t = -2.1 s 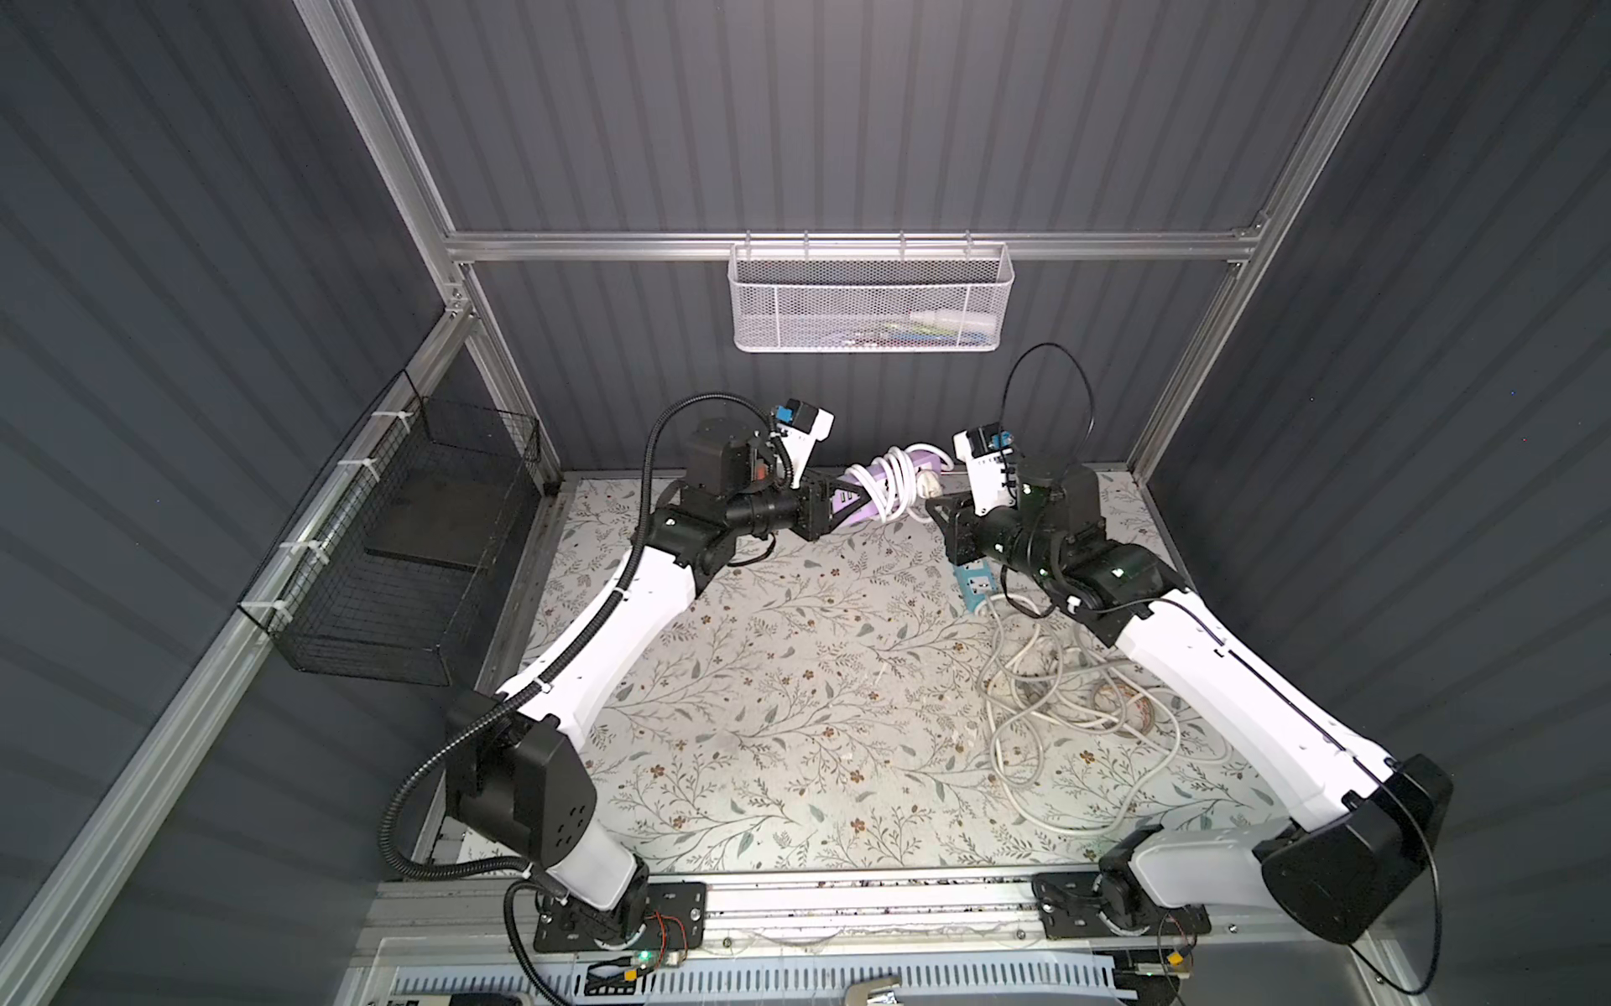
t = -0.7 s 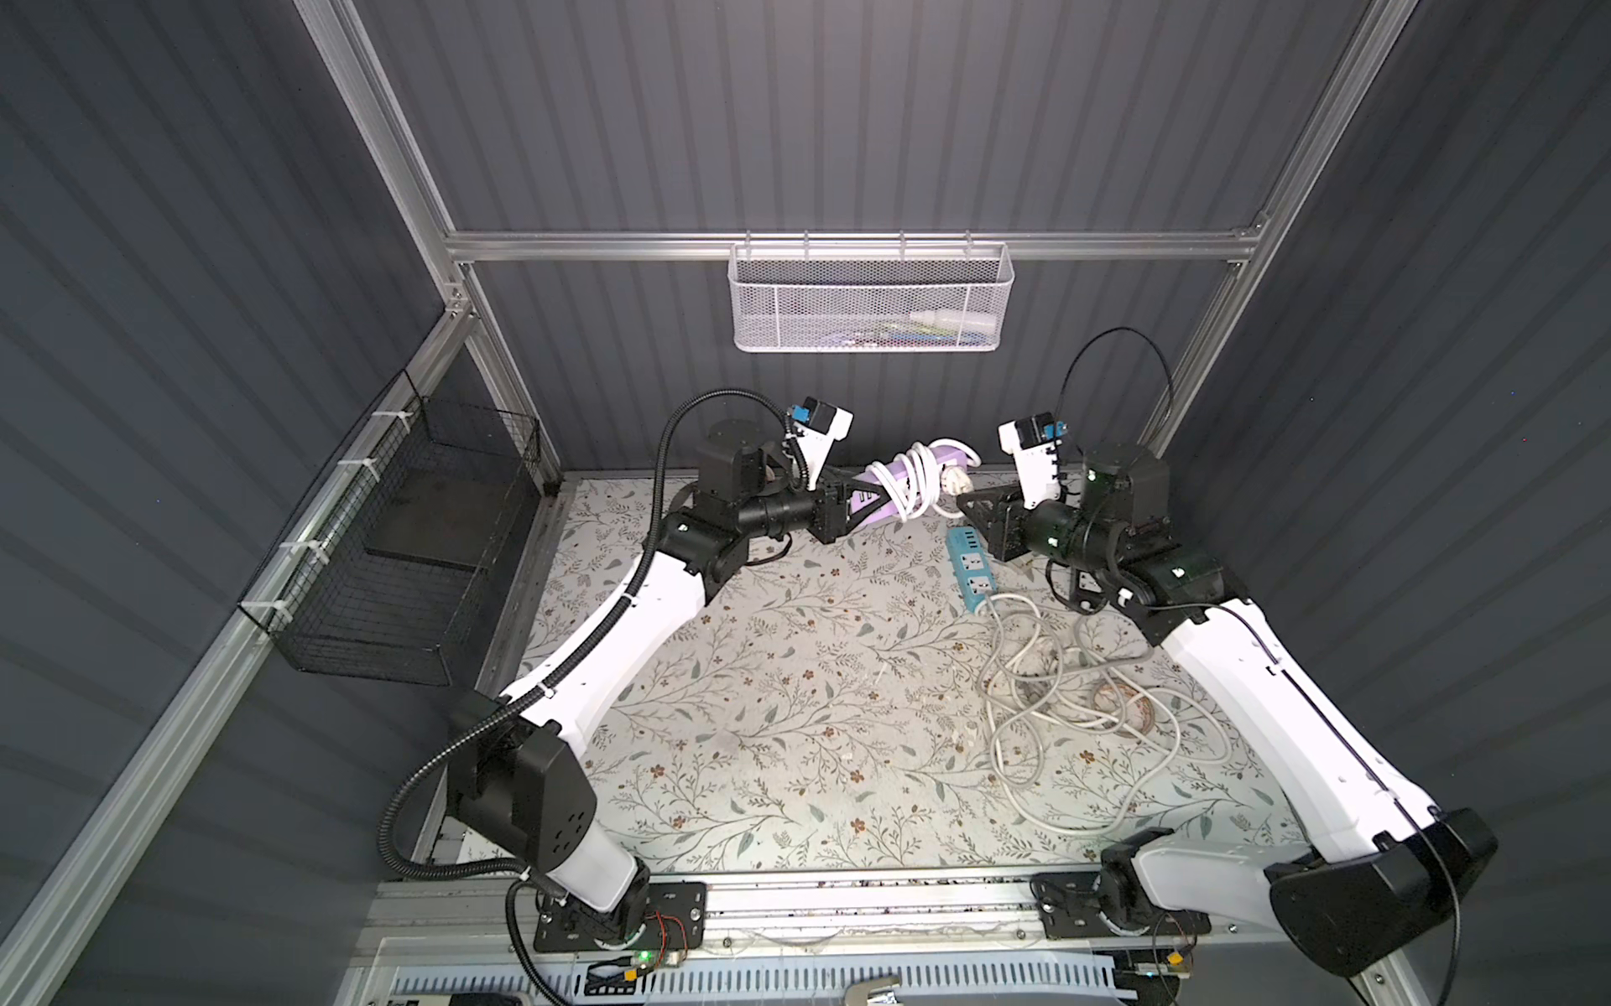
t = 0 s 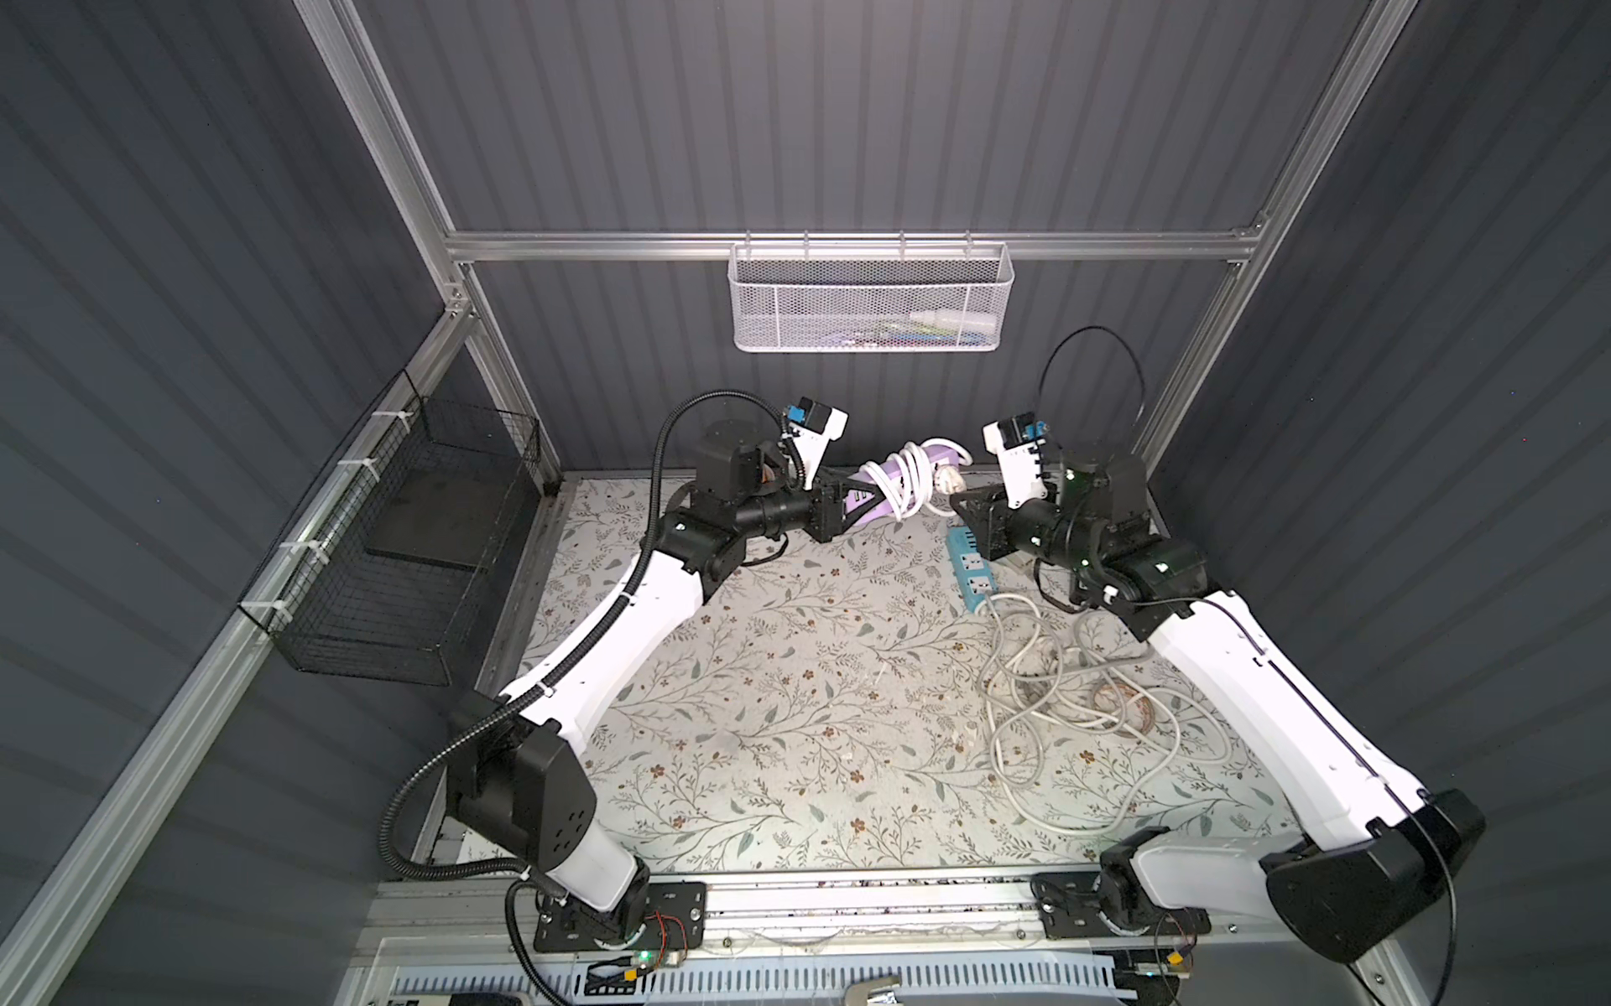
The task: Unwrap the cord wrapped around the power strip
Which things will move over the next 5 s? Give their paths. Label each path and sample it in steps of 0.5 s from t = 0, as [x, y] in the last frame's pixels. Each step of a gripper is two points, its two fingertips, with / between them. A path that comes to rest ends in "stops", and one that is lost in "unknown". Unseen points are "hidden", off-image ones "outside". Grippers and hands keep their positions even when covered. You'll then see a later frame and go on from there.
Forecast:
robot's right gripper: [957, 498]/[963, 495] [928, 505]/[935, 502] [962, 498]/[968, 496] [930, 512]/[937, 510] [960, 520]/[965, 518] [942, 537]/[942, 537] [922, 526]/[952, 533] [949, 509]/[972, 521] [930, 513]/[952, 507] [922, 507]/[936, 498] [925, 497]/[926, 495]

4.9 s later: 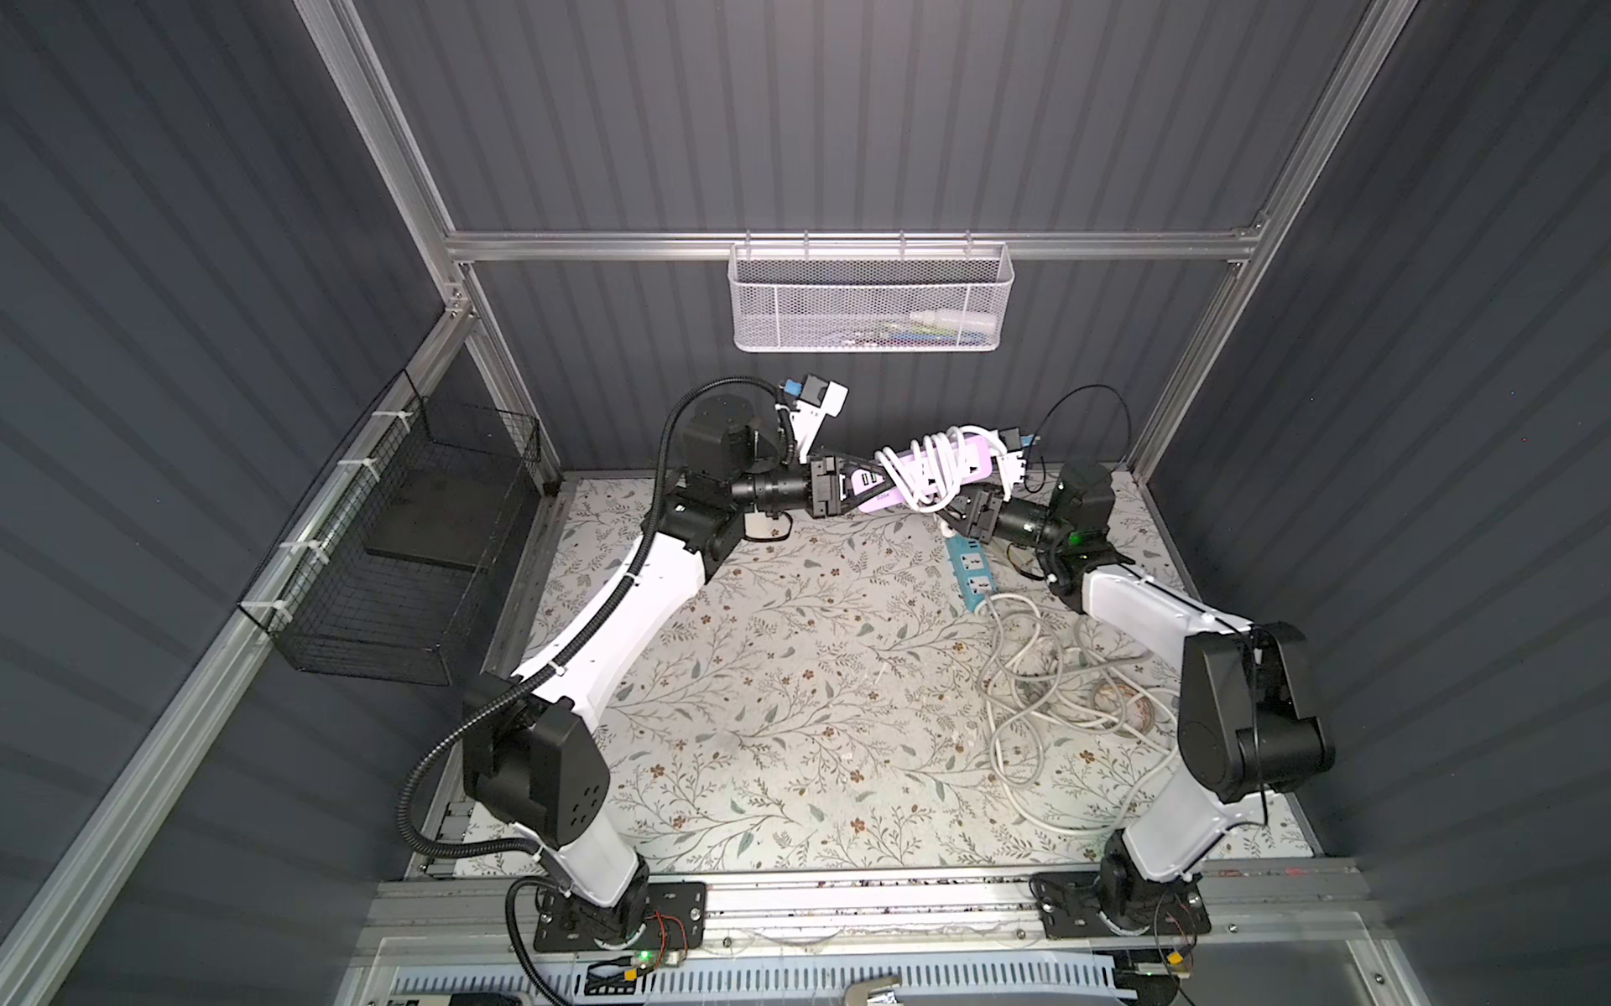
purple power strip: [926, 473] [929, 480] [939, 500] [907, 480] [885, 467] [937, 497] [954, 522] [905, 502] [847, 458] [873, 469] [894, 478]
white power cord with plug: [936, 470] [944, 480] [967, 490] [932, 485] [907, 481] [948, 486] [968, 493] [957, 507] [905, 510] [933, 526] [952, 541]
robot's left gripper: [889, 474]/[895, 477] [894, 483]/[900, 487] [902, 499]/[910, 505] [854, 471]/[867, 478] [852, 466]/[865, 473] [903, 490]/[911, 498] [920, 517]/[928, 524] [875, 502]/[889, 510] [819, 464]/[836, 473] [842, 472]/[857, 482] [867, 485]/[880, 496]
robot's right gripper: [923, 497]/[928, 495] [941, 484]/[942, 483] [1030, 402]/[1031, 402] [1030, 497]/[1032, 497] [944, 561]/[946, 561] [937, 488]/[940, 489] [1027, 376]/[1029, 376] [1086, 449]/[1089, 450] [1093, 594]/[1096, 596] [1090, 667]/[1093, 669] [1077, 671]/[1101, 696]

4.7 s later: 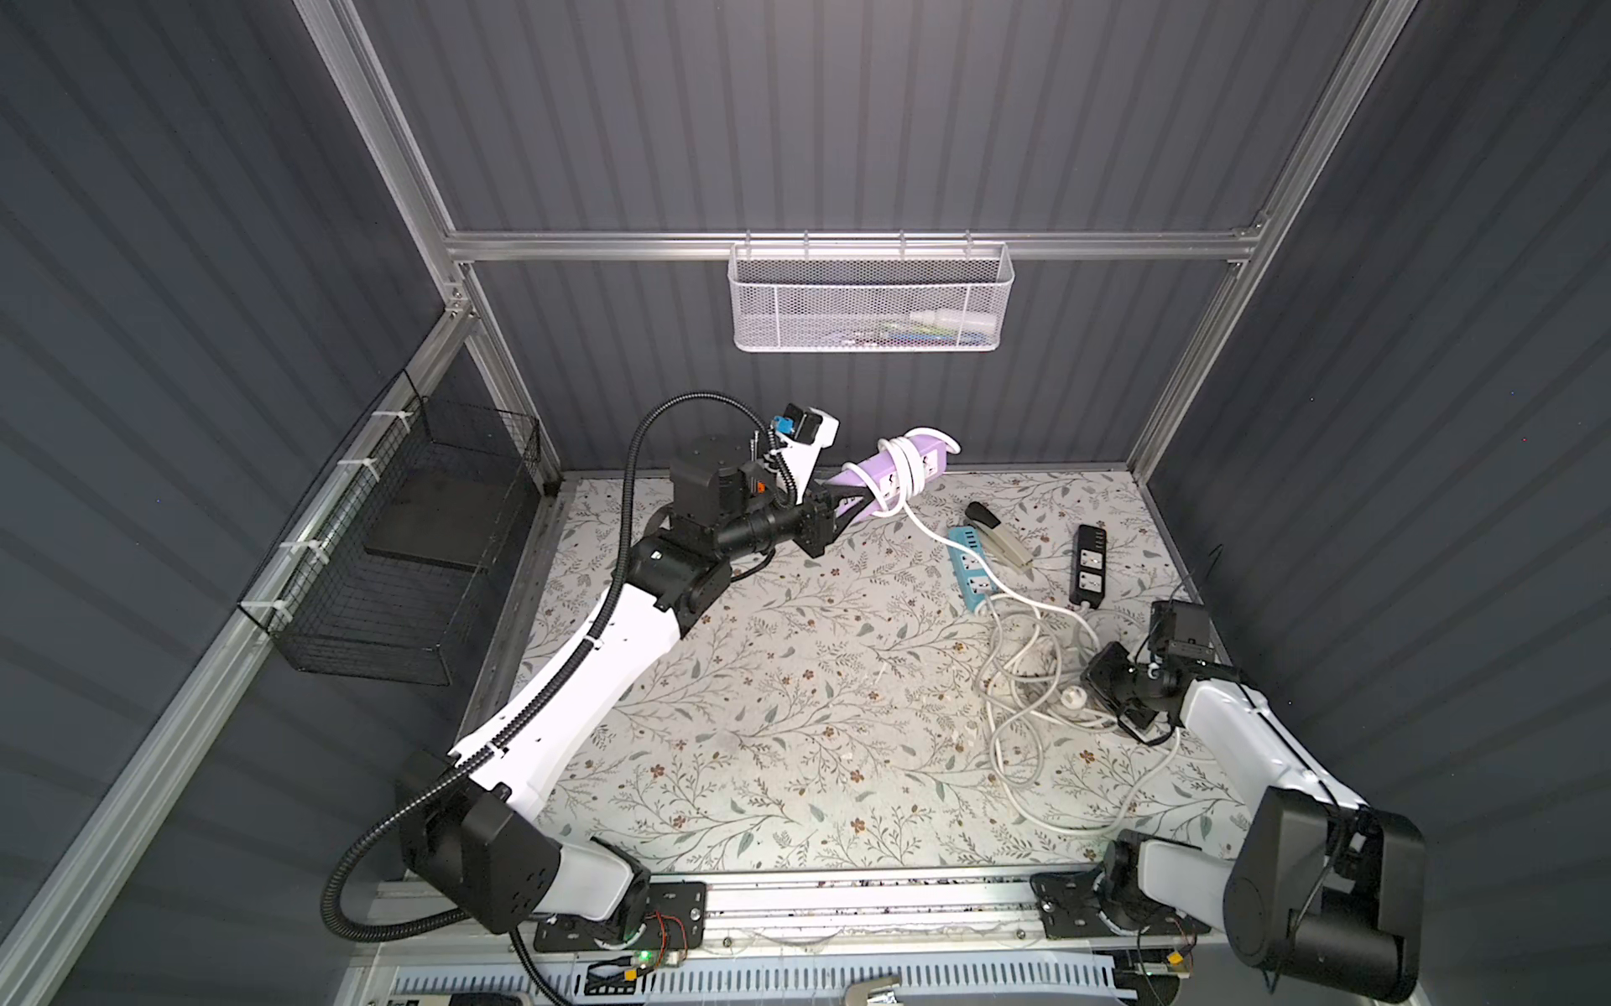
purple power strip: [889, 475] [899, 481] [910, 486] [914, 488] [916, 488] [916, 488] [915, 489] [914, 490] [910, 488] [904, 484] [946, 516]
white power cord with plug: [949, 533] [955, 548] [962, 563] [964, 568] [964, 570] [963, 576] [964, 572] [984, 555] [1003, 547] [1002, 570] [1011, 587]
robot's left gripper: [855, 480]/[869, 491] [874, 491]/[886, 502] [878, 492]/[890, 503] [879, 493]/[890, 504] [880, 492]/[891, 503] [879, 491]/[890, 502] [879, 493]/[890, 504] [891, 493]/[901, 503] [879, 490]/[892, 499] [865, 475]/[878, 485] [923, 518]/[929, 529]
robot's right gripper: [1089, 682]/[1092, 685] [1082, 639]/[1115, 672] [1016, 548]/[1043, 563] [942, 542]/[951, 526] [910, 558]/[915, 535] [906, 555]/[907, 550] [920, 536]/[920, 536] [995, 431]/[995, 431] [1039, 513]/[1040, 512] [1003, 594]/[1004, 594] [999, 511]/[1000, 512]

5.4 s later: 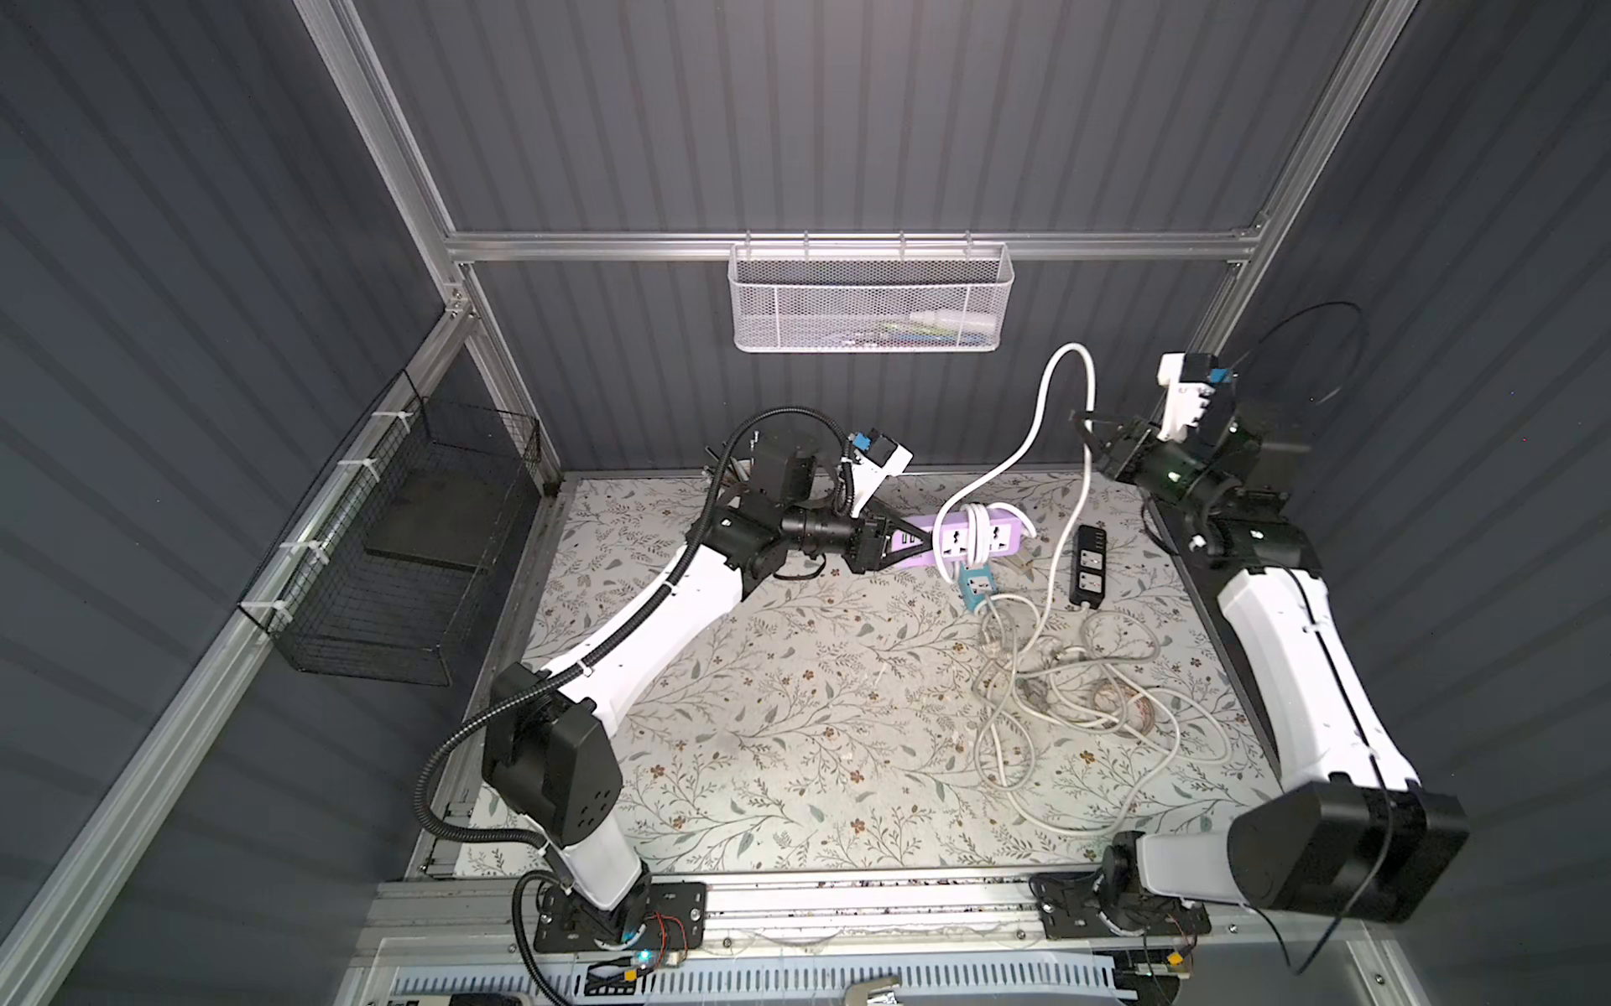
purple power strip: [957, 538] [877, 482] [853, 469] [852, 471] [874, 479] [895, 487] [905, 490] [906, 489] [904, 487] [902, 486] [914, 495]
white power cord with plug: [1037, 541] [1050, 587] [1030, 616] [1019, 627] [1015, 632] [1011, 637] [1009, 639] [1009, 639] [1007, 641] [1008, 639] [1027, 608]
robot's left gripper: [923, 530]/[931, 540] [852, 495]/[867, 504] [818, 477]/[836, 486] [821, 482]/[838, 492] [861, 504]/[875, 515] [872, 492]/[885, 504] [873, 494]/[886, 505] [873, 491]/[886, 503] [871, 488]/[884, 500] [869, 488]/[883, 499] [882, 489]/[894, 500]
robot's right gripper: [1075, 417]/[1077, 417] [1151, 532]/[1152, 533] [1114, 635]/[1115, 636] [1118, 658]/[1120, 661] [1114, 631]/[1136, 666] [1013, 543]/[1043, 552] [961, 541]/[977, 524] [932, 557]/[946, 536] [918, 568]/[925, 556] [921, 558]/[921, 558] [958, 477]/[959, 477]

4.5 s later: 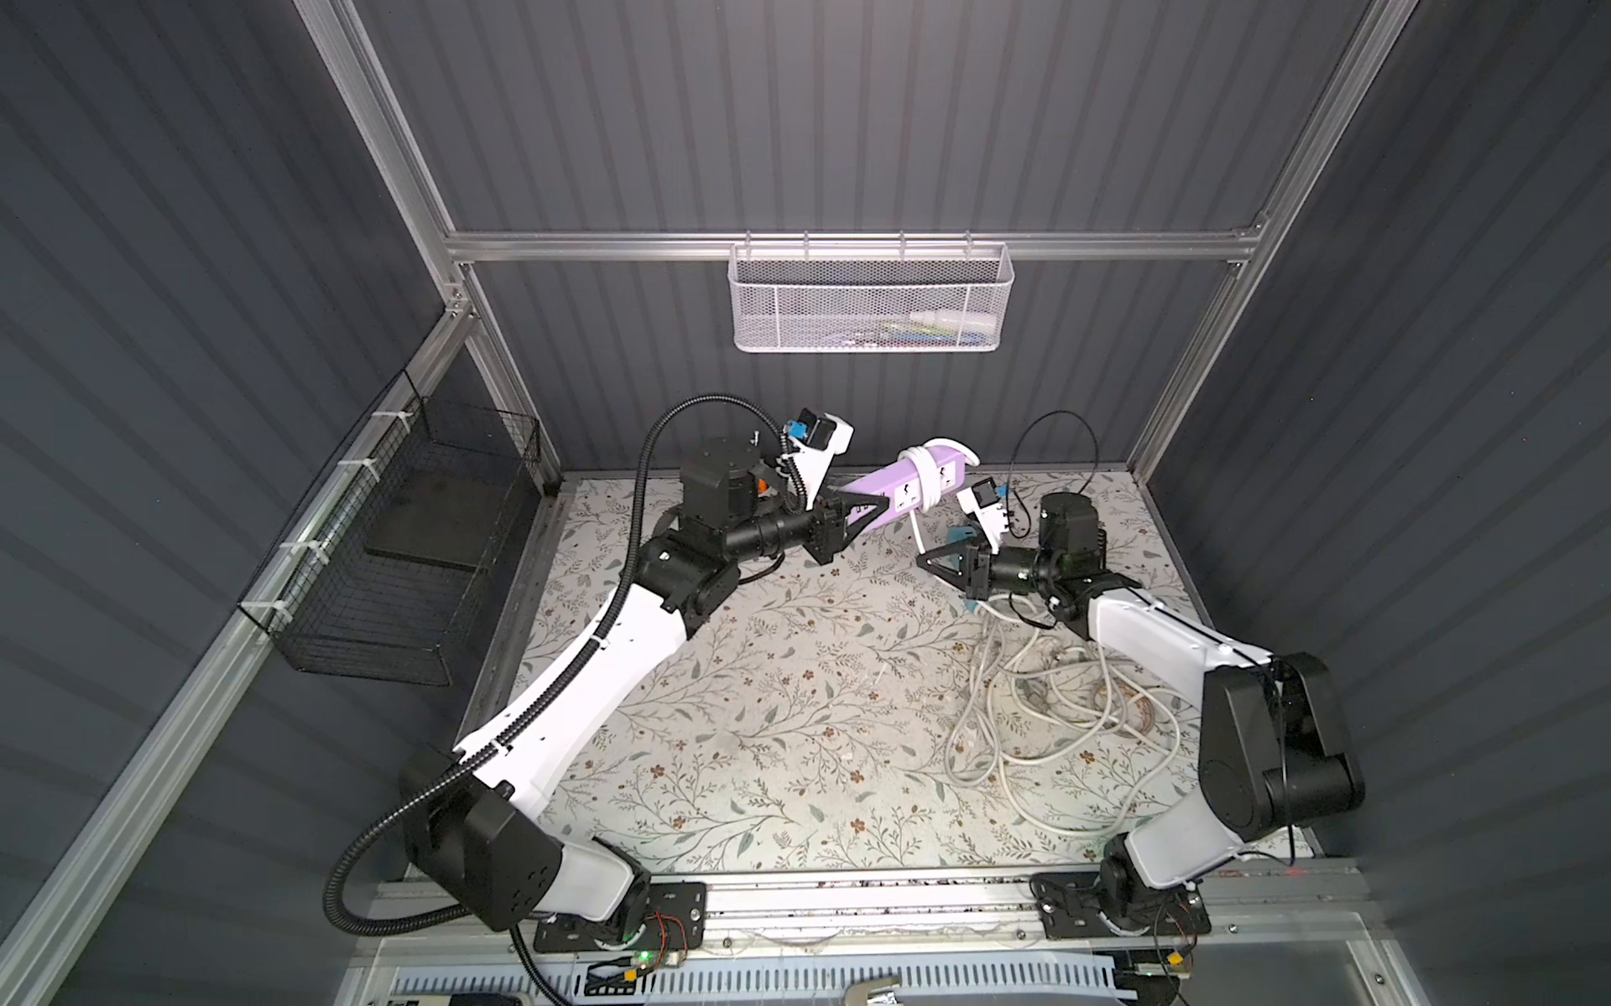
purple power strip: [901, 485] [913, 494] [919, 503] [898, 486] [909, 488] [945, 510] [989, 567] [906, 516] [788, 423] [745, 417] [803, 432]
white power cord with plug: [1007, 641] [1026, 610] [1047, 581] [1047, 623] [1041, 642] [1045, 638] [1068, 587] [1082, 611] [1019, 629] [1004, 629] [1005, 647]
robot's left gripper: [869, 488]/[882, 499] [881, 489]/[893, 499] [891, 503]/[902, 513] [868, 493]/[882, 502] [869, 482]/[882, 493] [909, 501]/[916, 514] [963, 563]/[968, 573] [874, 511]/[887, 520] [760, 444]/[781, 451] [709, 435]/[732, 439] [775, 450]/[794, 458]
robot's right gripper: [920, 561]/[920, 560] [955, 484]/[955, 483] [1027, 418]/[1028, 418] [1056, 499]/[1057, 499] [1014, 577]/[1015, 577] [1006, 558]/[1007, 559] [1078, 401]/[1079, 402] [1126, 486]/[1127, 487] [1078, 592]/[1079, 593] [1047, 610]/[1048, 611] [1027, 594]/[1051, 617]

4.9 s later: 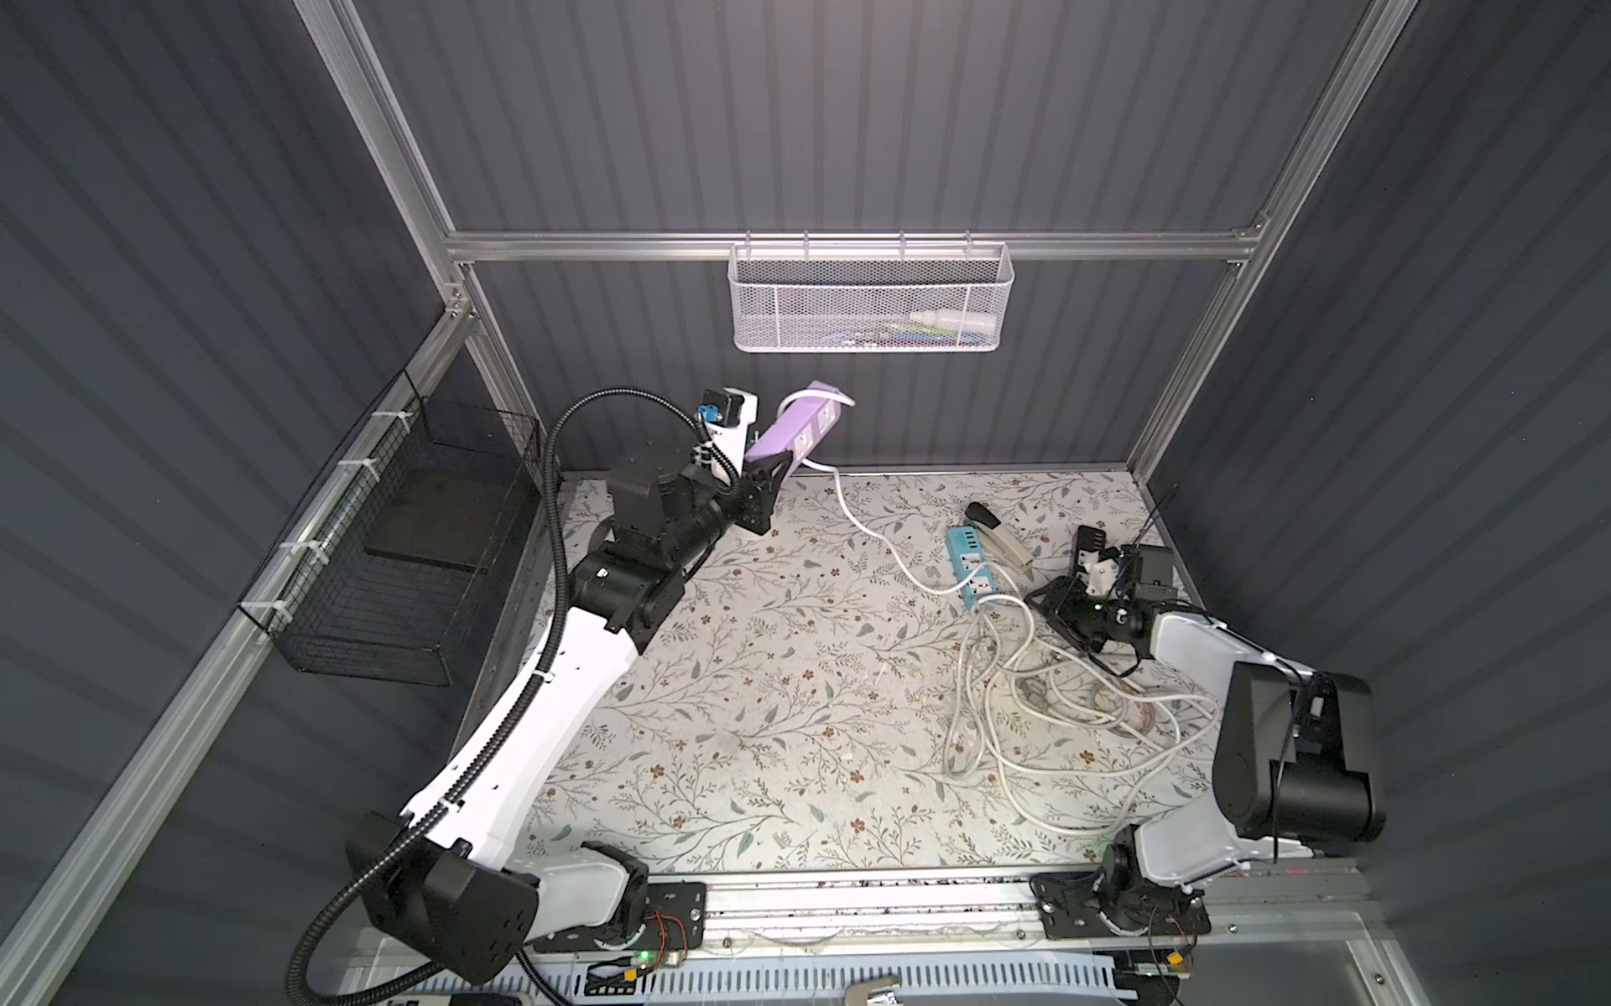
purple power strip: [796, 430] [849, 445] [903, 460] [916, 463] [916, 463] [916, 463] [937, 482] [914, 481] [890, 479] stops
white power cord with plug: [1004, 646] [1009, 649] [1014, 651] [1014, 651] [1014, 651] [1017, 651] [1034, 653] [1032, 662] stops
robot's left gripper: [767, 447]/[786, 454] [823, 452]/[837, 461] [870, 462]/[881, 472] [880, 468]/[890, 477] [882, 468]/[890, 477] [881, 467]/[890, 476] [905, 486]/[914, 494] [848, 452]/[862, 460] [840, 469]/[854, 477] [860, 484]/[873, 491] [867, 480]/[879, 486]
robot's right gripper: [1027, 600]/[1047, 619] [1002, 524]/[1037, 537] [930, 492]/[950, 475] [903, 503]/[916, 474] [892, 494]/[901, 471] [907, 476]/[907, 475] [1005, 395]/[1005, 395] [1070, 499]/[1071, 499] [1020, 605]/[1022, 605] [993, 625]/[995, 626] [1017, 583]/[1061, 586]

